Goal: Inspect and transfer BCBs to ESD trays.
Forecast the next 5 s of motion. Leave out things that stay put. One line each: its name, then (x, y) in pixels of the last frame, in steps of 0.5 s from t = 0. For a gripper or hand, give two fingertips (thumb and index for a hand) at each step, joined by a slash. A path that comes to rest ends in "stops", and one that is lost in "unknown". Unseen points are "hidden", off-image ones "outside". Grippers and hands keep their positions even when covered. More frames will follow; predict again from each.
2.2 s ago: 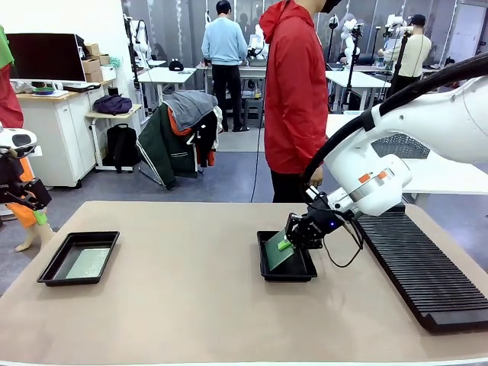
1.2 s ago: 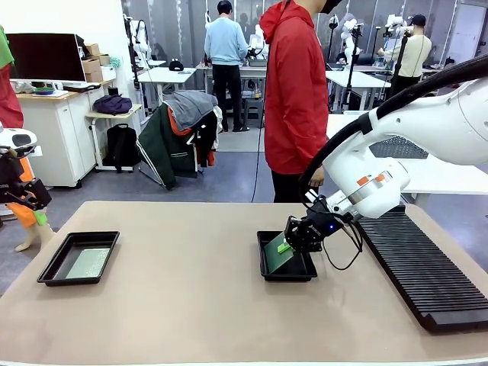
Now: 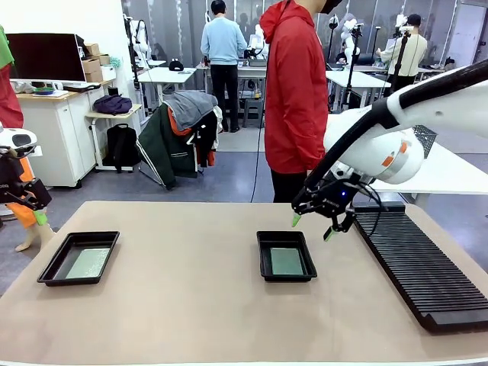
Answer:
robot's left gripper: (42, 224)/(2, 227) (42, 224)/(2, 227) (42, 224)/(2, 227) (42, 224)/(2, 227) (42, 224)/(2, 227) (42, 224)/(2, 227) (70, 205)/(31, 206) (131, 197)/(91, 198) (198, 199)/(161, 200) (251, 208)/(214, 210) (279, 220)/(243, 220)
robot's right gripper: (325, 238)/(295, 224) (348, 222)/(313, 211) (352, 220)/(316, 210) (351, 220)/(316, 210) (351, 220)/(316, 210) (351, 220)/(316, 210) (351, 220)/(316, 210) (351, 221)/(316, 210) (351, 221)/(316, 210) (359, 224)/(324, 213) (372, 238)/(342, 222)

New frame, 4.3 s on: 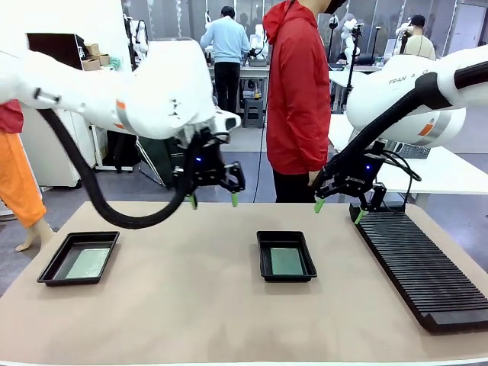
human hand: (323, 183)/(319, 186) (323, 184)/(319, 187) (323, 185)/(319, 188) (320, 185)/(316, 188) (316, 177)/(313, 179) (310, 173)/(306, 175) (312, 172)/(308, 175) (314, 172)/(310, 175) (315, 174)/(312, 176) (317, 178)/(313, 181) (318, 182)/(314, 185)
robot's left gripper: (234, 204)/(197, 206) (269, 213)/(234, 214) (287, 228)/(252, 226) (281, 239)/(248, 236) (277, 250)/(245, 247) (276, 251)/(244, 249) (273, 253)/(248, 252) (268, 255)/(254, 254) (261, 257)/(259, 257) (261, 257)/(260, 256) (264, 252)/(263, 253)
robot's right gripper: (353, 221)/(318, 211) (369, 233)/(337, 218) (376, 244)/(350, 228) stops

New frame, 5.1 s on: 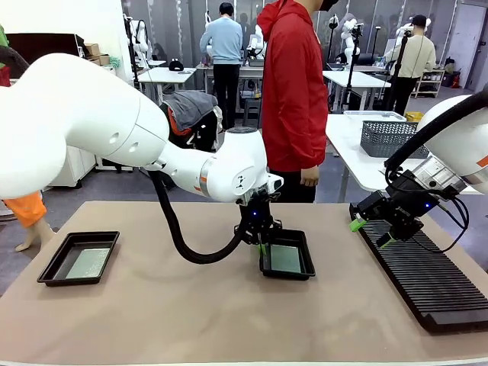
green circuit board: (285, 259) (278, 255) (266, 252) (233, 250) (189, 252) (162, 253) (151, 258) stops
black plastic tray: (285, 254) (277, 250) (264, 246) (230, 244) (186, 246) (158, 248) (147, 252) (145, 256) stops
robot's left gripper: (263, 252)/(262, 252) (260, 249)/(259, 249) (246, 246)/(245, 246) (210, 244)/(209, 244) (164, 245)/(163, 246) (135, 247)/(135, 247) (126, 253)/(125, 253) (125, 255)/(124, 256) (126, 256)/(125, 256) (133, 253)/(121, 256) (137, 241)/(107, 246)

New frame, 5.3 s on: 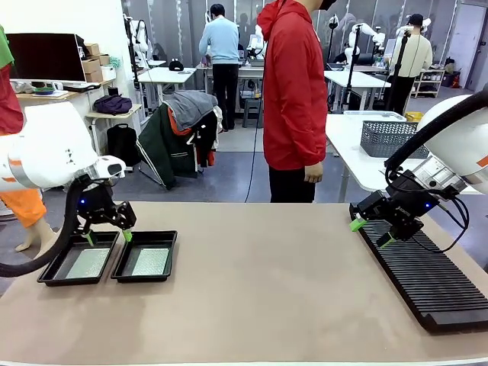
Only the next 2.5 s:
robot's left gripper: (128, 241)/(98, 244) (113, 234)/(76, 233) (109, 225)/(70, 223) stops

